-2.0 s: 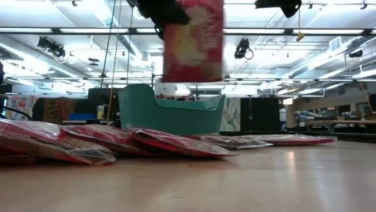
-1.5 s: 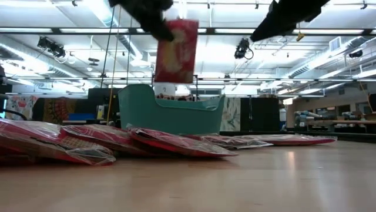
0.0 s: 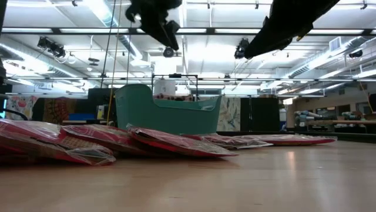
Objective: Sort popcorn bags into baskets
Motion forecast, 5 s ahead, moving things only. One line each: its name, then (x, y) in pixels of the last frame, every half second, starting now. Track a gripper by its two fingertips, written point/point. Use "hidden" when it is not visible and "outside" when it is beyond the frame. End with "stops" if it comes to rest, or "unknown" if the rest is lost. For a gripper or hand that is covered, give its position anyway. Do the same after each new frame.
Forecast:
red popcorn bag: (181, 144) (181, 144) (181, 144) (183, 143) (185, 143) (188, 133) (191, 81) (194, 66) (196, 75) hidden hidden
robot's left gripper: (177, 49)/(169, 45) (151, 53)/(137, 49) (128, 35)/(111, 32) (127, 10)/(113, 3) (127, 7)/outside (119, 16)/(99, 5) (138, 44)/(115, 39) outside (119, 10)/outside (108, 10)/outside (109, 8)/outside
robot's right gripper: (246, 52)/(244, 56) (217, 74)/(214, 75) (163, 86)/(165, 81) (123, 146)/(138, 119) (170, 156)/(175, 131) (187, 129)/(187, 128) (198, 39)/(198, 39) (202, 3)/(202, 3) (188, 42)/(189, 42) (189, 63)/(190, 64) (152, 57)/(156, 67)

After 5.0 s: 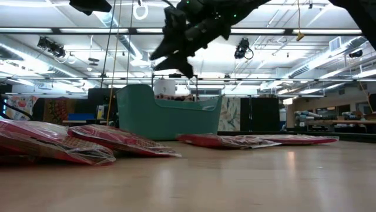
red popcorn bag: (226, 141) (226, 141) (226, 141) (226, 141) (226, 141) (222, 141) (215, 119) (205, 83) (185, 54) (158, 75) hidden
robot's left gripper: (109, 8)/outside (106, 15)/outside (105, 17)/(87, 1) (105, 18)/(87, 1) (104, 19)/(87, 1) (103, 20)/(86, 3) (104, 19)/(87, 2) (129, 36)/(112, 29) outside outside outside
robot's right gripper: (152, 57)/(156, 67) (206, 67)/(208, 70) (207, 81)/(210, 81) (202, 75)/(207, 75) (204, 122)/(207, 110) (228, 150)/(229, 136) (244, 147)/(244, 146) (238, 74)/(238, 74) (214, 30)/(214, 30) (180, 52)/(180, 52) (192, 88)/(191, 86)

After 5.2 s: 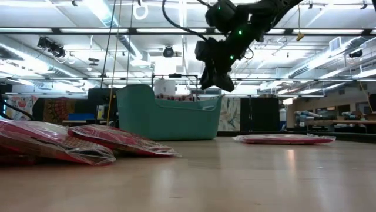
red popcorn bag: (45, 143) (45, 143) (45, 143) (45, 143) (72, 95) (106, 37) (134, 35) (159, 72) (179, 101) hidden hidden
red popcorn bag: (120, 141) (120, 141) (120, 141) (120, 141) (131, 142) (144, 143) (149, 144) stops
robot's left gripper: outside (86, 25)/(55, 5) (55, 84)/(2, 85) (54, 114)/outside (56, 137)/(35, 148) (26, 53)/(20, 52) (157, 28)/(157, 28) (161, 83)/(162, 83) (160, 87)/(165, 86) (165, 65)/(154, 61) (146, 95)/(126, 100)
robot's right gripper: (201, 87)/(200, 83) (204, 75)/(204, 69) (204, 54)/(207, 51) (212, 34)/(216, 34) (210, 42)/(215, 42) (213, 43)/(218, 42) (236, 25)/(242, 21) (239, 44)/(244, 40) (239, 45)/(244, 40) (241, 47)/(245, 43) (239, 48)/(244, 44)

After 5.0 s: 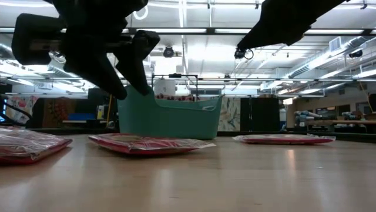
red popcorn bag: (149, 144) (149, 144) (151, 145) (150, 101) (168, 57) (166, 85) (174, 105) (176, 107) stops
red popcorn bag: (13, 145) (13, 145) (13, 145) (13, 145) (13, 145) (13, 145) (13, 145) (13, 145) (13, 145) (13, 145) (21, 146)
robot's left gripper: (146, 95)/(126, 100) (155, 130)/(120, 153) (150, 145)/(129, 161) (153, 95)/(153, 96) (189, 2)/(189, 1) (179, 70)/(179, 70) (184, 56)/(185, 56) (108, 36)/(83, 29) (7, 92)/outside outside outside

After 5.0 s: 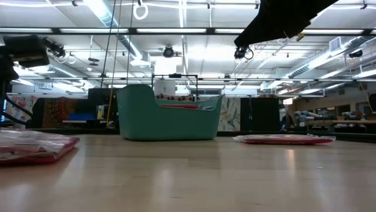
red popcorn bag: (21, 146) (82, 103) (144, 61) (178, 53) (172, 96) (177, 102) stops
robot's left gripper: outside outside (116, 19)/(116, 19) (175, 44)/(175, 44) (168, 90)/(168, 90) (166, 75)/(163, 73) (134, 51)/(120, 44) (13, 77)/outside outside outside outside
robot's right gripper: (236, 44)/(241, 41) (236, 44)/(241, 41) (235, 43)/(240, 39) (240, 37)/(244, 33) (241, 39)/(245, 35) (241, 40)/(246, 36) (241, 41)/(245, 38) (241, 41)/(245, 37) (240, 40)/(244, 37) (236, 45)/(240, 41) (225, 55)/(230, 50)

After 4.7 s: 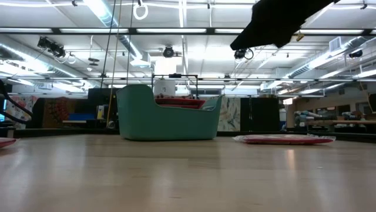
red popcorn bag: (2, 143) (5, 143) (7, 143) (13, 126) (82, 66) (179, 49) (191, 55) (176, 77) (169, 93) (170, 100) (170, 100)
robot's left gripper: outside outside outside outside (89, 3)/(89, 3) (181, 17)/(181, 17) (195, 22)/(195, 23) (173, 59)/(173, 60) (147, 77)/(145, 78) (150, 59)/(145, 58) (128, 56)/(121, 53)
robot's right gripper: (232, 48)/(237, 44) (224, 56)/(228, 51) (223, 56)/(228, 50) (222, 55)/(227, 50) (226, 51)/(230, 47) (236, 37)/(240, 36) (241, 31)/(245, 33) (242, 32)/(247, 35) (242, 31)/(246, 34) (243, 58)/(246, 56) (282, 113)/(280, 107)

